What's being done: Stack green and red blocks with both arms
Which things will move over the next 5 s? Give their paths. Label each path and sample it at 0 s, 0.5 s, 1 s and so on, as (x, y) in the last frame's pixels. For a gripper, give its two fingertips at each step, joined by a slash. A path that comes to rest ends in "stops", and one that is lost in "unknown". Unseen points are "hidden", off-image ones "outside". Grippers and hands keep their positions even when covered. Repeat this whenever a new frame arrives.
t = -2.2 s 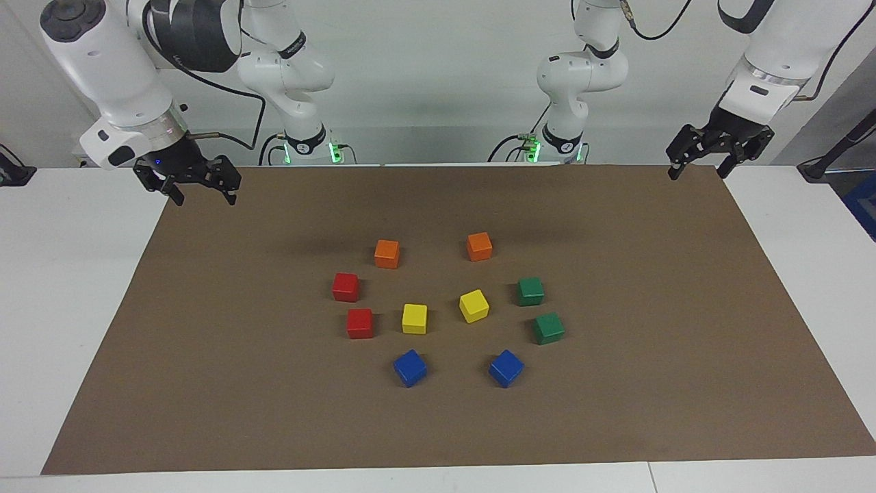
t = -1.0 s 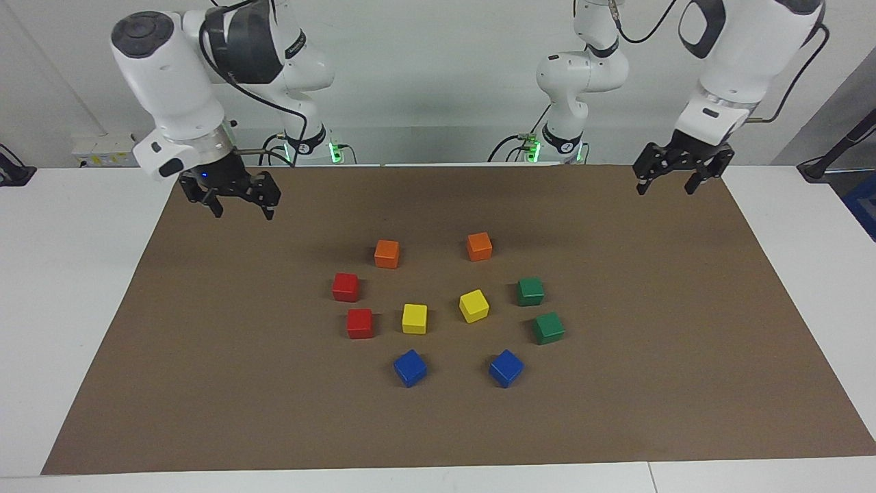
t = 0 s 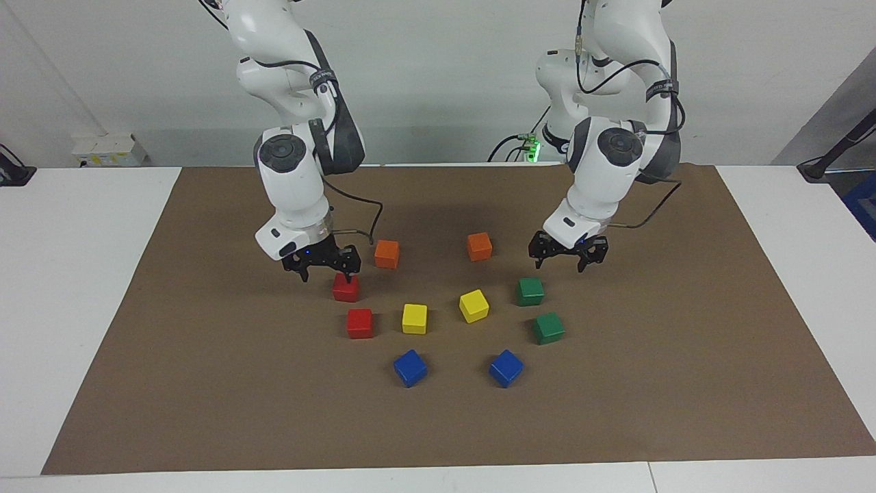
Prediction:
red block: (346, 288) (346, 288) (346, 288) (346, 288) (346, 288) (293, 296) (239, 304) (244, 305) stops
green block: (530, 292) (530, 292) (530, 292) (530, 292) (540, 293) (617, 280) (694, 267) (687, 273) stops
robot's left gripper: (540, 267)/(579, 270) (521, 276)/(558, 279) (509, 285)/(546, 287) (508, 294)/(541, 296) (528, 297)/(549, 298) (643, 276)/(665, 275) (681, 271)/(700, 270) (673, 279)/(692, 277) (673, 278)/(700, 278) (675, 275)/(714, 277) (564, 296)/(602, 290)
robot's right gripper: (308, 279)/(347, 281) (318, 281)/(356, 284) (319, 282)/(356, 285) (325, 284)/(361, 286) (337, 290)/(359, 291) (263, 302)/(287, 300) (228, 306)/(252, 303) (234, 306)/(257, 303) (235, 307)/(258, 304) (238, 308)/(260, 305) (230, 307)/(266, 303)

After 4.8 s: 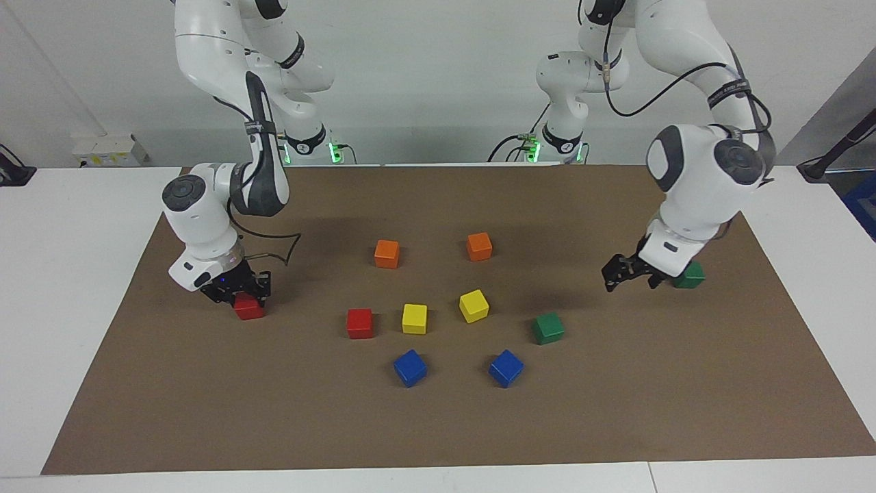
green block: (547, 327) (547, 327) (547, 327) (549, 328) (563, 325) (626, 300) (714, 263) (706, 262) stops
robot's left gripper: (610, 289)/(649, 285) (534, 317)/(572, 311) (535, 331)/(571, 325) (533, 334)/(565, 327) (544, 336)/(564, 331) (618, 303)/(640, 298) (702, 264)/(725, 264) (695, 265)/(717, 267) stops
robot's right gripper: (238, 308)/(261, 305) (219, 298)/(261, 293) (238, 271)/(286, 270) (305, 298)/(350, 301) (322, 316)/(365, 318) (329, 315)/(370, 316) (334, 312)/(374, 311) (332, 314)/(372, 313) (336, 323)/(375, 322) (341, 330)/(381, 329) (345, 333)/(368, 333)

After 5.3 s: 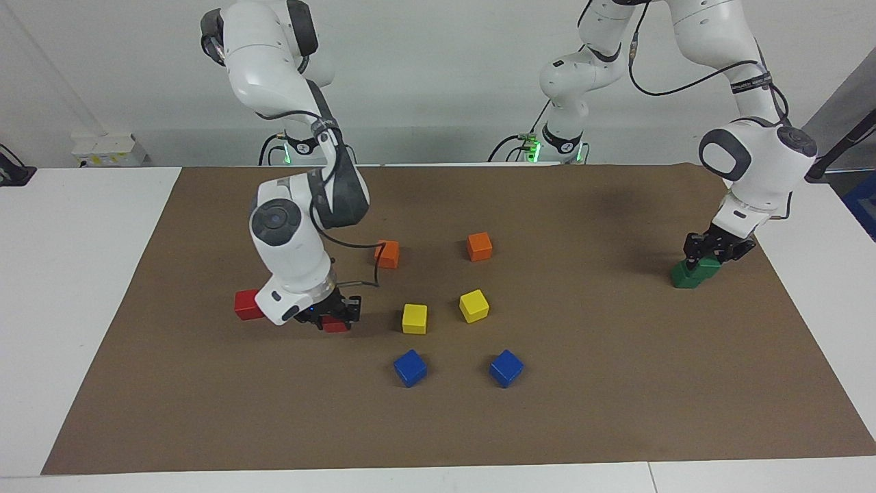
red block: (334, 318) (264, 283) (227, 267) (226, 280) (231, 289) (235, 294) stops
robot's left gripper: (693, 268)/(714, 268) (694, 269)/(715, 270) (690, 271)/(711, 272) (689, 271)/(710, 272) (679, 269)/(706, 271) (676, 266)/(712, 268) (703, 253)/(742, 256) (715, 223)/(758, 226) (716, 201)/(759, 201) (701, 189)/(747, 188) (685, 184)/(732, 186)
robot's right gripper: (324, 327)/(349, 327) (237, 280)/(265, 278) (213, 274)/(239, 272) (213, 286)/(238, 284) (221, 297)/(246, 295) (221, 301)/(247, 298) (226, 303)/(251, 299) stops

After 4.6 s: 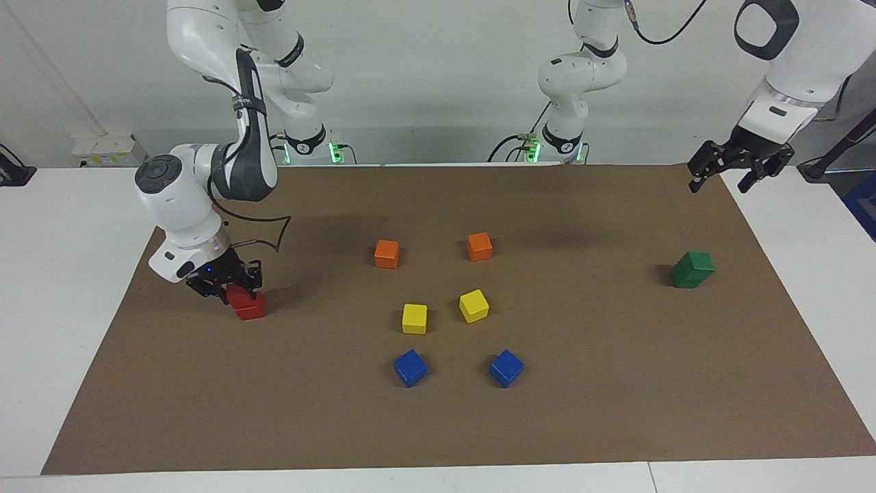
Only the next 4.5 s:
robot's left gripper: (695, 189)/(741, 188) (686, 183)/(732, 185) (683, 180)/(730, 182) (677, 181)/(723, 181) (679, 181)/(725, 181) (678, 181)/(723, 182) (678, 180)/(723, 179) stops
robot's right gripper: (228, 301)/(253, 297) (228, 301)/(253, 297) (227, 301)/(253, 297) (218, 300)/(259, 294) (212, 271)/(256, 267) (203, 205)/(250, 201) (191, 207)/(240, 203) (193, 206)/(243, 202) (184, 200)/(235, 197) (181, 199)/(232, 196)

